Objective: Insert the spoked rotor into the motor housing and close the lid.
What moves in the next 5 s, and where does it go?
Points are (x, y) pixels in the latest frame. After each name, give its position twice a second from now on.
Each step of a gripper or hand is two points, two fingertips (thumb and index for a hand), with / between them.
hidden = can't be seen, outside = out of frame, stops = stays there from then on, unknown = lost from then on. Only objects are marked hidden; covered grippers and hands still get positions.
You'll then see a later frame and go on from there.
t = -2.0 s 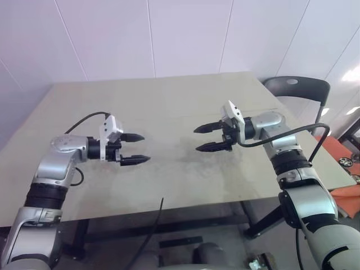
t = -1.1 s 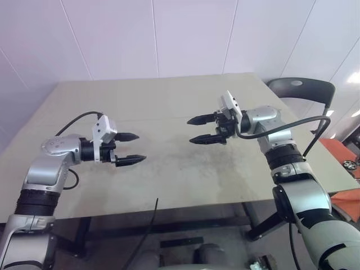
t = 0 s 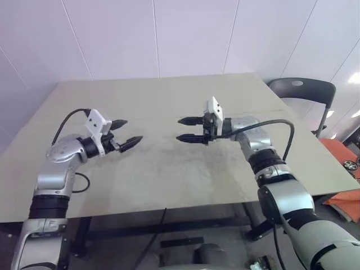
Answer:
round metal motor housing: (71, 147) (71, 147) (71, 147) (71, 147) (71, 147) (71, 147) (71, 147) (71, 147) (71, 147) (71, 147) (39, 133)
round metal housing lid: (70, 145) (70, 145) (70, 145) (70, 145) (70, 145) (70, 145) (70, 145) (70, 145) (70, 145) (70, 145) (38, 130)
left gripper: (128, 121)/(143, 136) (113, 136)/(130, 137) (109, 137)/(127, 133) (115, 123)/(134, 119) (111, 117)/(131, 111) (98, 123)/(118, 115) (89, 125)/(110, 116) (94, 120)/(114, 111) (109, 114)/(128, 106) (111, 119)/(130, 111) (114, 116)/(132, 109)
right gripper: (178, 121)/(176, 138) (195, 118)/(185, 128) (205, 119)/(191, 119) (205, 118)/(191, 115) (199, 118)/(186, 116) (189, 116)/(177, 114) (185, 115)/(172, 113) (188, 113)/(175, 110) (196, 109)/(184, 106) (197, 113)/(184, 110) (201, 113)/(188, 109)
human hand on the left: outside outside outside outside outside outside outside outside outside (74, 139)/(84, 142) (33, 125)/(47, 135)

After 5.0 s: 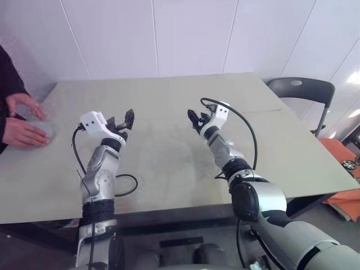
round metal motor housing: (39, 133) (28, 129) (29, 131) (29, 132) (29, 132) (29, 131) (26, 131) (22, 125) (17, 111) (12, 97) (13, 98)
round metal housing lid: (38, 130) (26, 124) (33, 116) (32, 113) (30, 112) (31, 113) (30, 116) (28, 115) (26, 107) (23, 100) (27, 106)
spoked rotor with black rim: hidden hidden (28, 129) (28, 129) (28, 129) (28, 129) hidden hidden hidden (9, 91) (12, 97)
left gripper: (114, 116)/(132, 109) (116, 119)/(134, 111) (114, 119)/(132, 110) (114, 118)/(132, 110) (114, 118)/(133, 110) (117, 117)/(135, 109) (116, 116)/(134, 108) (114, 116)/(133, 109) (113, 119)/(132, 111) (112, 121)/(131, 113) (115, 129)/(133, 121)
right gripper: (201, 113)/(188, 109) (200, 111)/(187, 109) (198, 112)/(186, 109) (200, 112)/(188, 109) (202, 111)/(190, 109) (201, 112)/(189, 109) (202, 113)/(189, 110) (203, 112)/(190, 109) (204, 110)/(191, 109) (206, 108)/(192, 108) (213, 116)/(199, 115)
human hand on the left: (33, 125)/(47, 135) (22, 117)/(34, 130) (33, 109)/(41, 108) (31, 113)/(40, 117) (29, 121)/(38, 127) (30, 122)/(38, 128) (26, 123)/(35, 130) (21, 119)/(30, 127) (16, 109)/(24, 115) (11, 100)/(19, 104) (10, 102)/(20, 106)
human hand on the right: (13, 115)/(43, 118) (22, 113)/(44, 127) outside (17, 109)/(34, 112) (14, 112)/(27, 115) (15, 113)/(28, 115) (20, 114)/(32, 112) (20, 111)/(34, 109) (15, 98)/(34, 106) (10, 85)/(35, 103) (16, 84)/(33, 106)

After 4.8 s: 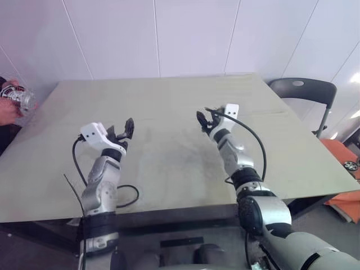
round metal motor housing: (12, 96) (15, 100) (13, 103) (10, 105) (11, 104) (14, 106) (24, 110) (55, 120) (98, 129) hidden (123, 132)
round metal housing lid: (26, 103) (28, 109) (26, 113) (23, 115) (25, 114) (26, 116) (36, 114) (58, 124) (101, 130) hidden (133, 121)
spoked rotor with black rim: (11, 95) (14, 99) (12, 102) (10, 103) (10, 103) (11, 106) (18, 129) (30, 147) (65, 125) (127, 126) (139, 149)
left gripper: (113, 125)/(132, 118) (118, 134)/(136, 125) (104, 146)/(122, 135) (98, 151)/(116, 140) (100, 151)/(118, 141) (106, 151)/(124, 142) (100, 155)/(118, 144) (87, 159)/(106, 146) stops
right gripper: (211, 111)/(197, 111) (215, 123)/(201, 121) (221, 123)/(207, 122) (230, 137)/(218, 137) (228, 142)/(216, 141) (227, 146)/(216, 145) (230, 147)/(218, 146) (240, 147)/(227, 145) (245, 147)/(231, 145) (243, 147)/(229, 145) (241, 147)/(227, 146)
human hand on the left: (10, 100)/(19, 104) (11, 105)/(21, 109) (13, 102)/(24, 101) (10, 103)/(21, 104) (9, 102)/(19, 102) (6, 105)/(18, 108) (16, 135)/(27, 133) (28, 153)/(38, 154) (58, 125)/(75, 131) (124, 123)/(139, 126) (140, 140)/(149, 145)
human hand on the right: (14, 83)/(35, 106) (19, 87)/(30, 105) (11, 89)/(32, 107) (12, 91)/(30, 108) (12, 89)/(30, 109) (14, 92)/(33, 111) (25, 98)/(39, 119) (61, 109)/(69, 121) (102, 117)/(101, 126) outside (127, 122)/(121, 132)

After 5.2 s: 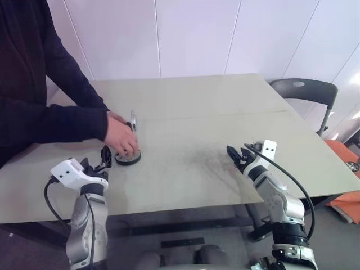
round metal motor housing: (123, 132) (125, 133) (169, 144) (176, 153) stops
round metal housing lid: (133, 121) (137, 123) (185, 129) (175, 132) stops
spoked rotor with black rim: (128, 156) (128, 156) (128, 156) (128, 156) (106, 144) (67, 125) (28, 106) (14, 98) (17, 98) (17, 100) (19, 97)
left gripper: (87, 157)/(106, 145) (93, 155)/(113, 143) (103, 151)/(121, 141) (105, 150)/(124, 140) (102, 152)/(121, 141) (97, 154)/(117, 143) (93, 156)/(112, 145) (92, 156)/(111, 145) (89, 154)/(109, 142) stops
right gripper: (241, 147)/(227, 146) (242, 147)/(228, 146) (247, 150)/(233, 148) (248, 152)/(234, 149) (244, 151)/(230, 149) (239, 151)/(225, 149) (233, 150)/(220, 149) (230, 149)/(217, 148) stops
human hand on the left: (129, 145)/(138, 152) (69, 202)/(68, 217) (57, 215)/(55, 228) (57, 215)/(56, 226) (49, 189)/(50, 200) (34, 148)/(40, 159) (19, 107)/(29, 117) (11, 94)/(20, 103) (14, 94)/(24, 104) (13, 97)/(23, 105) (15, 93)/(25, 102)
human hand on the right: (127, 122)/(121, 132) (127, 122)/(117, 132) (165, 136)/(159, 148) (163, 145)/(156, 150) (115, 138)/(123, 137) (75, 119)/(83, 127) (34, 99)/(43, 117) (8, 85)/(24, 114) (10, 86)/(25, 114) (11, 87)/(24, 116) (13, 85)/(28, 112)

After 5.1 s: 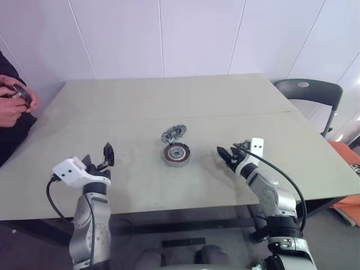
spoked rotor with black rim: (19, 96) (16, 98) (16, 97) (15, 95) hidden hidden (23, 83) (63, 111) (100, 136) (129, 157) (128, 158)
right gripper: (231, 147)/(217, 146) (231, 148)/(218, 148) (231, 149)/(218, 148) (232, 149)/(218, 148) (231, 149)/(217, 149) (230, 150)/(217, 150) (229, 151)/(216, 151) (230, 151)/(216, 151) (230, 151)/(216, 151) (230, 151)/(217, 151) (241, 148)/(227, 147)
human hand on the left: (15, 93)/(25, 102) (12, 94)/(22, 102) (11, 93)/(21, 101) (8, 75)/(16, 83) (4, 56)/(10, 65) (4, 70)/(11, 80) (4, 84)/(12, 94) (46, 131)/(51, 139) (62, 146)/(65, 157) (73, 143)/(82, 149) outside
human hand on the right: (13, 84)/(29, 111) (11, 86)/(25, 113) (11, 86)/(24, 113) (10, 84)/(23, 111) outside outside (25, 67)/(37, 97) (66, 87)/(82, 103) (109, 100)/(121, 103) (144, 111)/(151, 103) (142, 110)/(150, 104)

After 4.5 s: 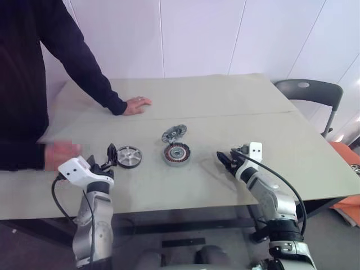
right gripper: (230, 151)/(217, 151) (241, 148)/(227, 147) (251, 144)/(237, 143) (258, 142)/(243, 141) (251, 144)/(236, 143) (250, 144)/(235, 143) stops
human hand on the left: (73, 143)/(82, 149) outside outside outside (12, 187)/(2, 214) outside (69, 145)/(75, 155) (151, 120)/(164, 123) (146, 117)/(159, 121) (78, 115)/(87, 119) (7, 132)/(11, 136)
human hand on the right: (144, 111)/(151, 103) (142, 110)/(150, 104) (140, 109)/(148, 104) (125, 113)/(135, 109) (54, 134)/(73, 132) (40, 139)/(60, 138) (35, 144)/(50, 146) (40, 142)/(56, 142) (36, 140)/(53, 141) (22, 129)/(36, 131) (23, 121)/(31, 121)

